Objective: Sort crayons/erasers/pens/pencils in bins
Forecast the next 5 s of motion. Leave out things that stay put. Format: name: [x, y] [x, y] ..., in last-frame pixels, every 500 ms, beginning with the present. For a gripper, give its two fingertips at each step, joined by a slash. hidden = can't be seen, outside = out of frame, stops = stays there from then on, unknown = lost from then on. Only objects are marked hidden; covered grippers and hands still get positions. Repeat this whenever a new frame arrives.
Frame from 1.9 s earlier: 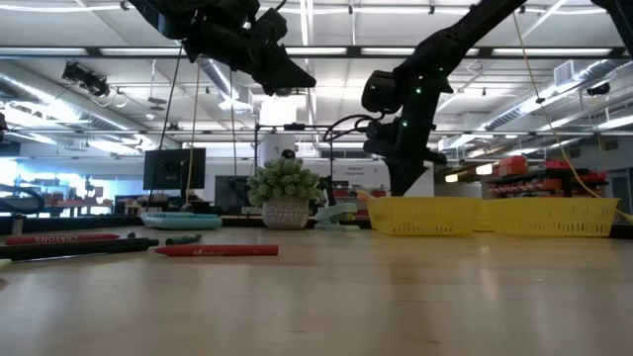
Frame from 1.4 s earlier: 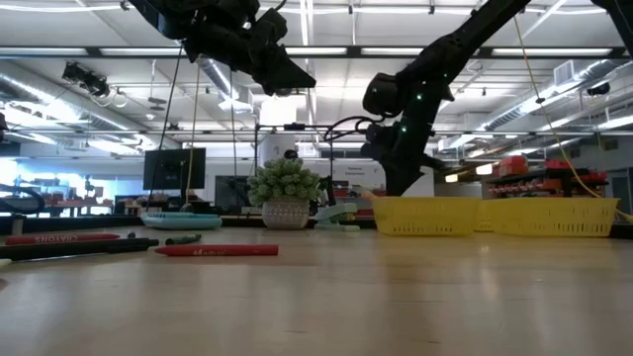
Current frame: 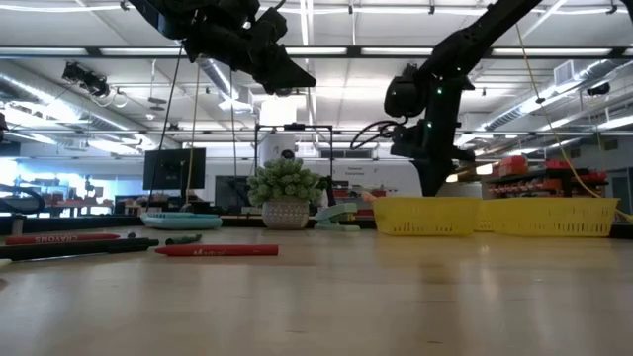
robot's left gripper: [315, 83]/[315, 83] [315, 83]/[315, 83] [315, 85]/[315, 84] [315, 85]/[315, 85] [315, 85]/[315, 85] [315, 86]/[315, 85] [313, 89]/[313, 89] [311, 95]/[311, 94] [299, 92]/[299, 91] [275, 75]/[274, 75] [243, 70]/[243, 69]
robot's right gripper: [427, 199]/[429, 199] [422, 205]/[424, 205] [412, 190]/[414, 191] [401, 173]/[403, 173] [394, 198]/[397, 198] [395, 202]/[397, 202] [391, 188]/[394, 188] [383, 171]/[386, 171] [375, 180]/[378, 181] [346, 171]/[349, 171] [311, 140]/[311, 142]

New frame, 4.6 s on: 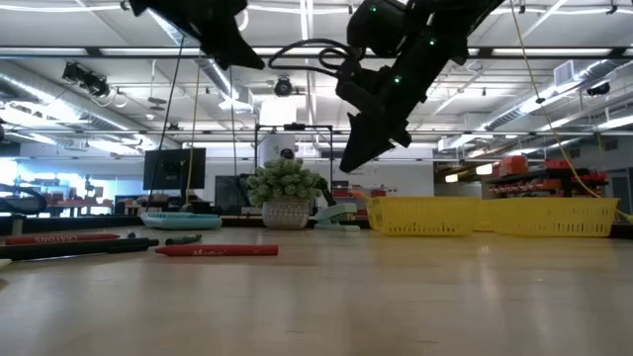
robot's left gripper: [264, 67]/[264, 66] [235, 76]/[235, 75] [165, 133]/[168, 127] [155, 161]/[164, 154] [159, 184]/[170, 182] [153, 193]/[168, 188] [137, 216]/[149, 214] [148, 214]/[159, 211] [135, 216]/[144, 214] [117, 236]/[128, 237] [125, 248]/[140, 250]
robot's right gripper: [343, 170]/[345, 171] [314, 143]/[314, 145] [352, 102]/[349, 104] [417, 83]/[413, 87] [428, 131]/[425, 134] [440, 131]/[434, 136] [445, 134]/[437, 139] [454, 138]/[445, 142] [459, 144]/[449, 146] [466, 152]/[456, 155] [466, 152]/[456, 155]

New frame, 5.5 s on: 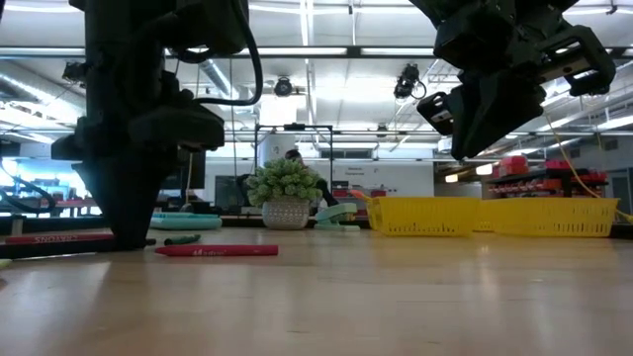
black pen: [69, 247] [79, 227] [204, 231] [328, 234] [353, 234] [353, 234] [353, 234] [353, 234] [354, 234] [355, 215] [396, 169]
robot's left gripper: [121, 251]/[126, 252] [149, 226]/[152, 226] [272, 158]/[274, 157] [333, 120]/[334, 119] [313, 154]/[313, 154] [327, 95]/[328, 95] [317, 79]/[317, 78] [289, 71]/[289, 70] [284, 87]/[284, 87] [281, 100]/[281, 100] [280, 99]/[280, 98]
robot's right gripper: [467, 153]/[457, 156] [467, 148]/[458, 151] [484, 120]/[479, 124] [514, 127]/[510, 130] [431, 143]/[429, 145] [393, 170]/[390, 171] [383, 222]/[381, 220] [388, 239]/[388, 236] [395, 246]/[396, 246] [391, 233]/[392, 234] [396, 136]/[398, 138]

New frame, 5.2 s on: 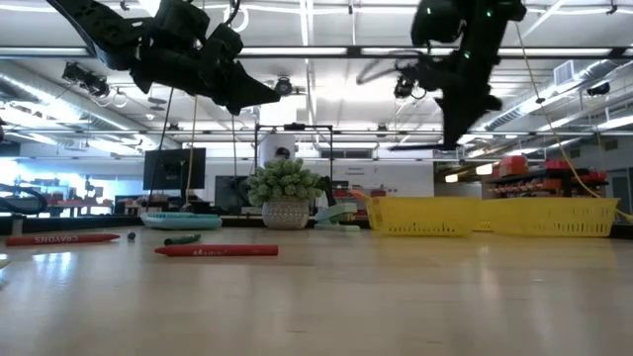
black pen: [422, 147] [472, 169] [495, 182] [499, 190] [504, 197] hidden hidden hidden hidden hidden hidden
robot's left gripper: [280, 97]/[280, 97] [282, 93]/[282, 93] [284, 85]/[283, 83] [284, 80]/[284, 79] [284, 80]/[284, 80] [283, 81]/[283, 80] [283, 78]/[283, 77] [276, 99]/[275, 98] [240, 36]/[239, 36] [206, 42]/[206, 42] [194, 36]/[194, 36]
robot's right gripper: [446, 147]/[449, 147] [503, 166]/[504, 165] [521, 174]/[521, 173] [525, 176]/[525, 175] [529, 192]/[529, 190] [517, 193]/[517, 191] [513, 193]/[515, 189] [477, 166]/[480, 165] [397, 120]/[398, 123] [285, 108]/[286, 113] [261, 158]/[263, 163]

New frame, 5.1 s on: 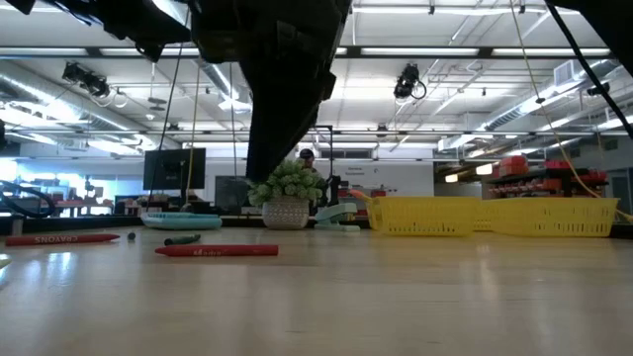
red crayon: [218, 250] [218, 250] [218, 250] [237, 248] [269, 244] [312, 231] [371, 203] [418, 185] [417, 205] hidden hidden
robot's left gripper: [192, 36]/[192, 35] [181, 36]/[180, 35] [178, 42]/[177, 42] [178, 42]/[177, 42] [177, 45]/[176, 44] [174, 51]/[173, 50] [174, 53]/[172, 51] [182, 46]/[181, 45] [191, 32]/[190, 32] [194, 53]/[194, 52] [204, 78]/[204, 77]
robot's right gripper: [258, 171]/[260, 175] [259, 217]/[263, 218] [257, 239]/[262, 239] [276, 260]/[279, 258] [277, 257]/[278, 256] [374, 218]/[373, 216] [400, 151]/[400, 151] [436, 186]/[437, 185] [433, 207]/[434, 207] [438, 216]/[438, 216] [434, 216]/[435, 215]

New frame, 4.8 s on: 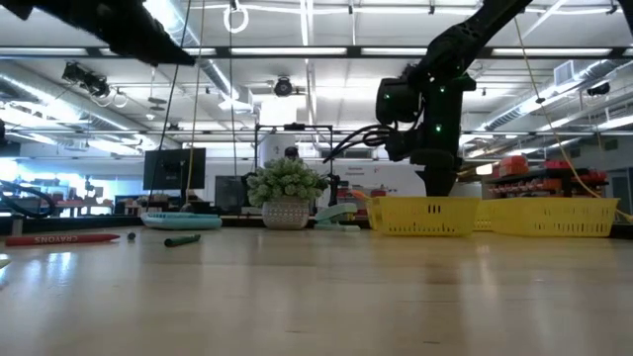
robot's left gripper: [196, 63]/[195, 63] [214, 74]/[214, 74] [218, 88]/[218, 87] [217, 92]/[219, 88] [230, 102]/[231, 95] [209, 133]/[208, 127] [195, 154]/[201, 145] [205, 179]/[213, 173] [197, 215]/[208, 209] [181, 229]/[192, 225] [179, 235]/[191, 232]
robot's right gripper: [434, 216]/[435, 215] [434, 216]/[434, 215] [430, 213]/[432, 212] [373, 143]/[378, 145] [337, 116]/[344, 119] [345, 138]/[353, 141] [338, 143]/[344, 143] [352, 154]/[357, 153] [377, 179]/[380, 176] stops

